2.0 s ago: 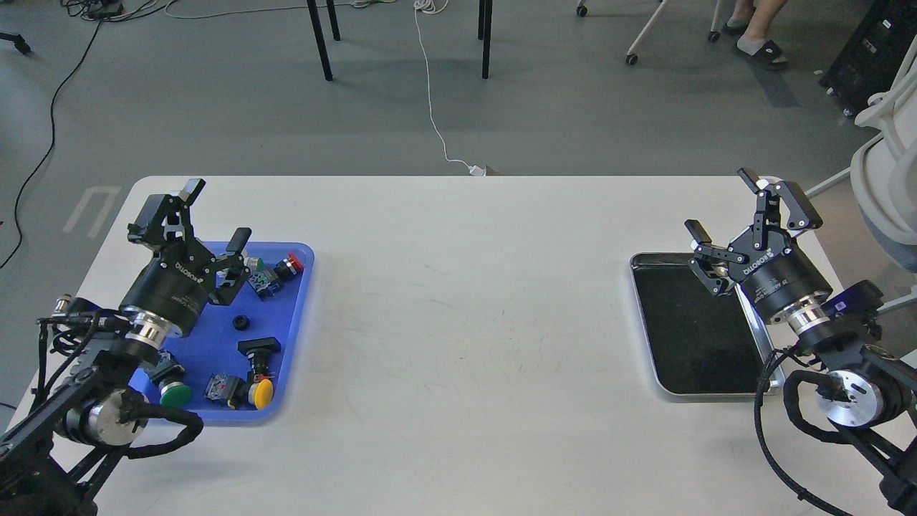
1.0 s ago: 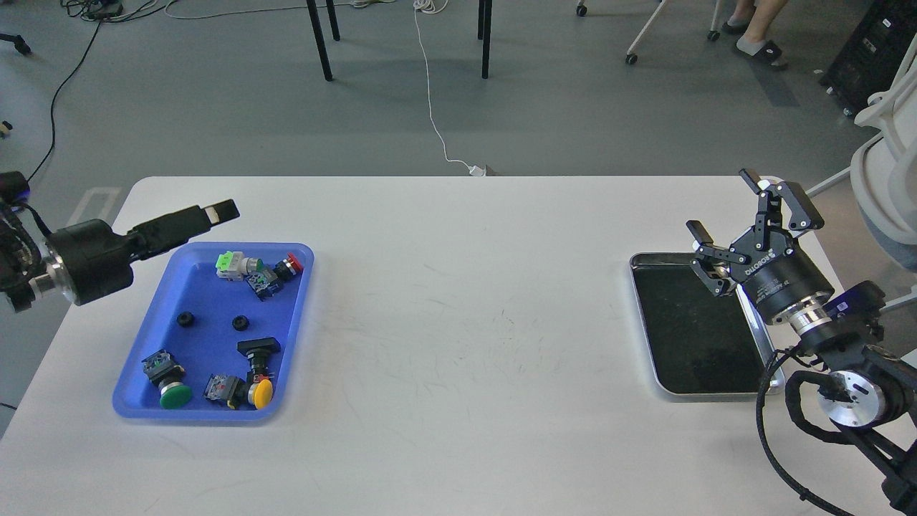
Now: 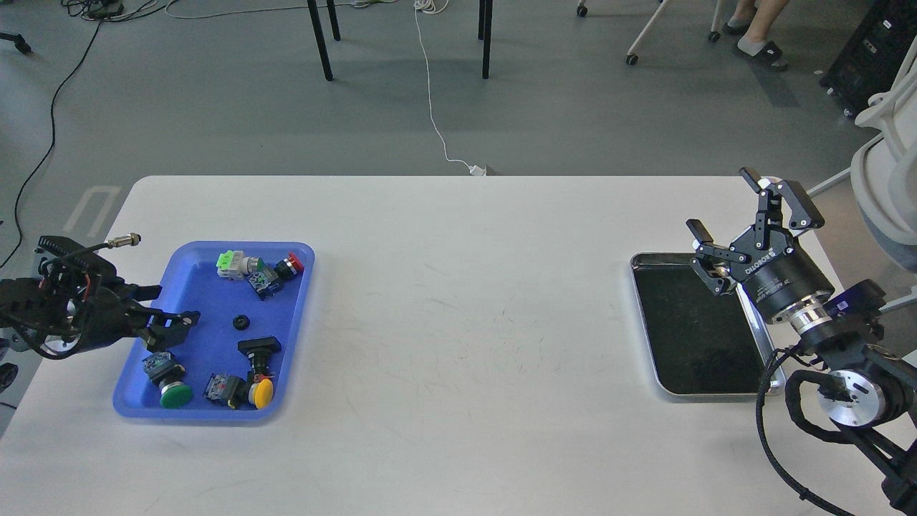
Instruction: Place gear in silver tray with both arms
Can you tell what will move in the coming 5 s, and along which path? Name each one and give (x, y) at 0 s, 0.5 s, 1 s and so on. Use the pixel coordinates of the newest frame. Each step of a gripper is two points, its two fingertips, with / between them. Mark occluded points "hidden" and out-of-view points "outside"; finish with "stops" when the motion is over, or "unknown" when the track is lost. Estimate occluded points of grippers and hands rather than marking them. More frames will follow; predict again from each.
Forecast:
robot's left gripper: (197, 316)/(162, 294) (199, 321)/(168, 303) (199, 320)/(171, 303) (193, 321)/(181, 313) (202, 307)/(195, 302) (336, 254)/(331, 246) (492, 318)/(488, 309) (556, 354)/(553, 344) (519, 340)/(515, 331) (515, 362)/(506, 340) (539, 363)/(515, 319)
robot's right gripper: (744, 170)/(693, 217) (743, 169)/(692, 216) (743, 169)/(692, 216) (742, 169)/(692, 216) (742, 170)/(691, 217) (745, 153)/(692, 201) (759, 32)/(699, 96) (726, 1)/(673, 70) (724, 12)/(673, 79) (719, 19)/(670, 86) (728, 28)/(680, 94)

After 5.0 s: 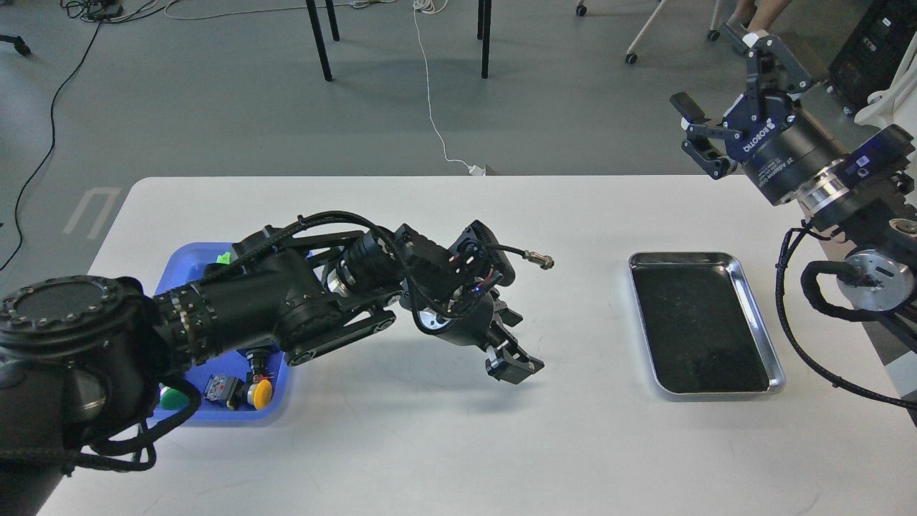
robot's left gripper: (539, 367)/(516, 323) (407, 180)/(388, 205) (202, 148)/(241, 195) (179, 161)/(227, 206) (176, 167)/(225, 212) stops
robot's right gripper: (727, 26)/(678, 92) (690, 138)/(673, 190) (587, 250)/(618, 254) (512, 321)/(543, 290) (500, 360)/(521, 318) (501, 364)/(515, 332) (506, 367)/(517, 341) (503, 373)/(513, 350) (504, 362)/(509, 348) (505, 354)/(509, 345) (595, 260)/(601, 251)

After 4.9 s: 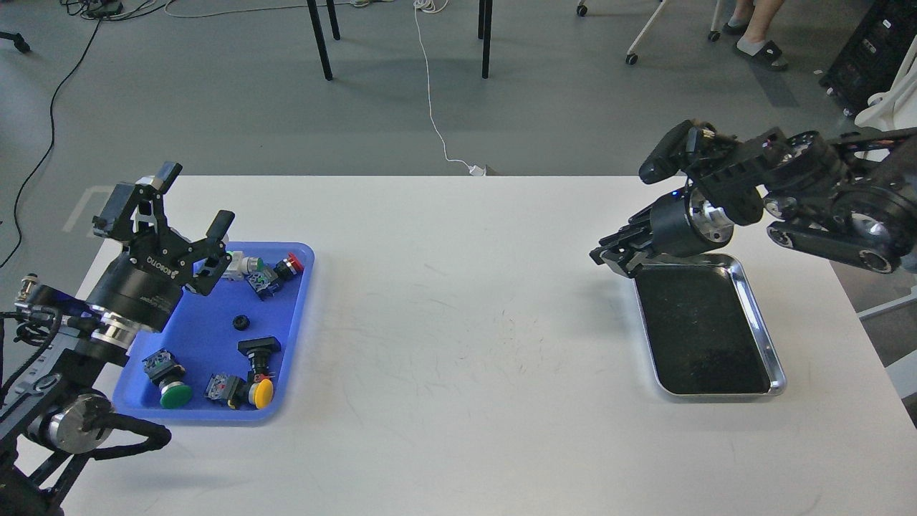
robot's left gripper: (172, 168)/(224, 212) (182, 166)/(234, 210) (181, 165)/(234, 209) (183, 166)/(235, 210) (184, 165)/(236, 209) (258, 179)/(263, 214) (299, 299)/(262, 274) (289, 306)/(252, 279) (270, 316)/(239, 293) (256, 329)/(229, 308) (252, 328)/(226, 309)
robot's right gripper: (575, 266)/(581, 257) (687, 256)/(695, 249) (696, 294)/(706, 285) (673, 300)/(709, 271) (621, 190)/(651, 204) (677, 192)/(658, 238) (699, 186)/(670, 234) (701, 187)/(672, 235) (700, 187)/(671, 235) (696, 189)/(667, 237) (696, 195)/(668, 243)

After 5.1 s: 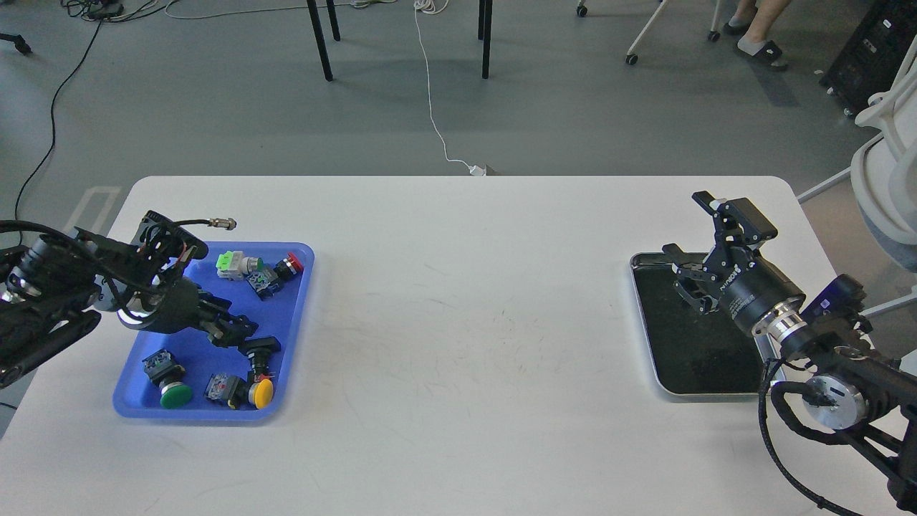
small black gear: (241, 322) (245, 324) (242, 323) hidden hidden hidden hidden hidden hidden hidden (497, 357)
robot's left gripper: (255, 328)/(229, 309) (251, 324)/(241, 317) (247, 323)/(239, 318) (247, 291)/(239, 284) (411, 277)/(406, 266) (526, 330)/(523, 318) (527, 346)/(524, 334) (508, 342)/(505, 330) (508, 359)/(504, 345) (516, 380)/(502, 335) (472, 297)/(439, 270)
robot's right gripper: (696, 195)/(668, 243) (695, 194)/(666, 242) (700, 195)/(671, 243) (701, 192)/(672, 241) (701, 185)/(671, 234) (720, 131)/(685, 182) (686, 25)/(654, 89) (666, 29)/(637, 92) (668, 34)/(640, 96) (672, 35)/(644, 97) (714, 102)/(689, 158)

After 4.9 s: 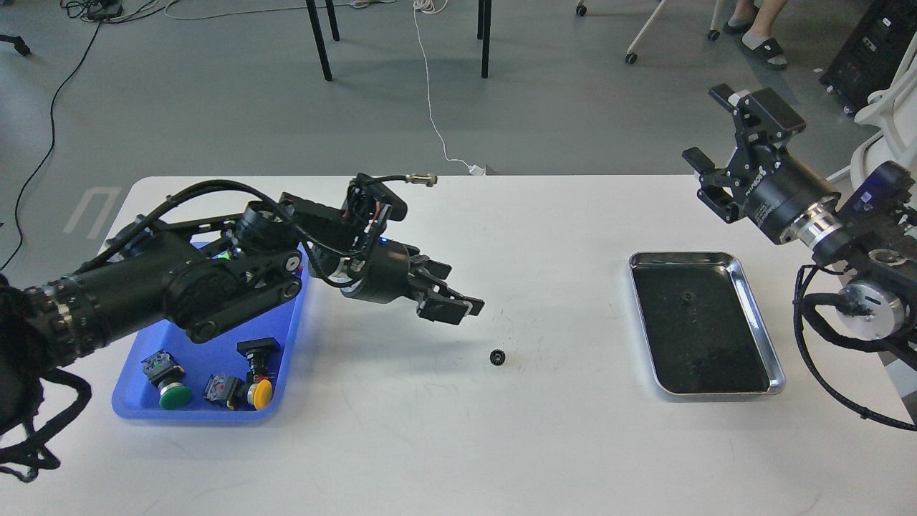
robot's left gripper: (487, 310)/(456, 277) (345, 201)/(344, 237) (197, 176)/(239, 220) (195, 168)/(241, 212) (193, 178)/(239, 221) (195, 178)/(240, 222) (198, 177)/(244, 221) (198, 177)/(244, 221) (203, 178)/(248, 222) (213, 180)/(259, 224) (222, 184)/(267, 228)
robot's right gripper: (714, 87)/(687, 145) (661, 177)/(660, 220) (534, 253)/(569, 246) (499, 338)/(522, 293) (484, 380)/(497, 335) (487, 381)/(497, 346) (494, 369)/(499, 352) (501, 350)/(504, 341) (563, 275)/(568, 268) (707, 322)/(714, 315) (714, 342)/(722, 334)

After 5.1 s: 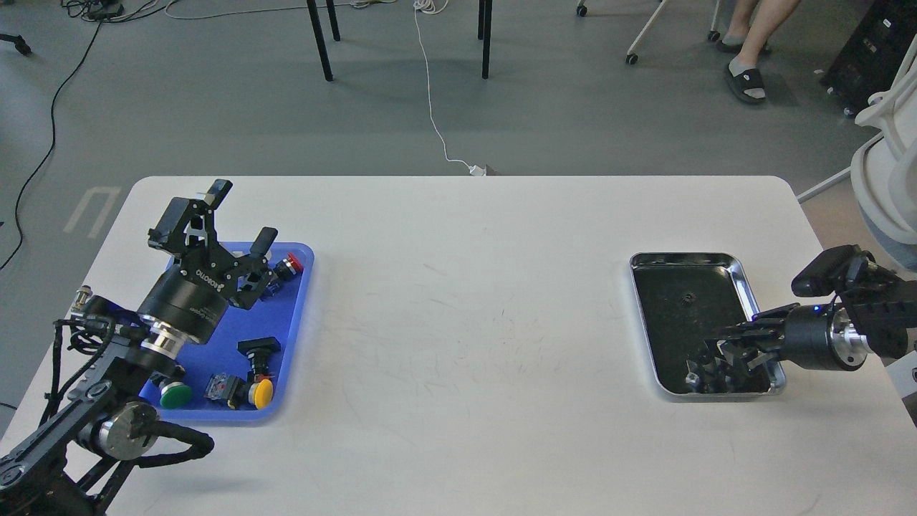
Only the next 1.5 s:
robot's right gripper: (710, 345)/(719, 337) (698, 358)/(723, 337) (647, 269)/(684, 258) (672, 130)/(662, 185)

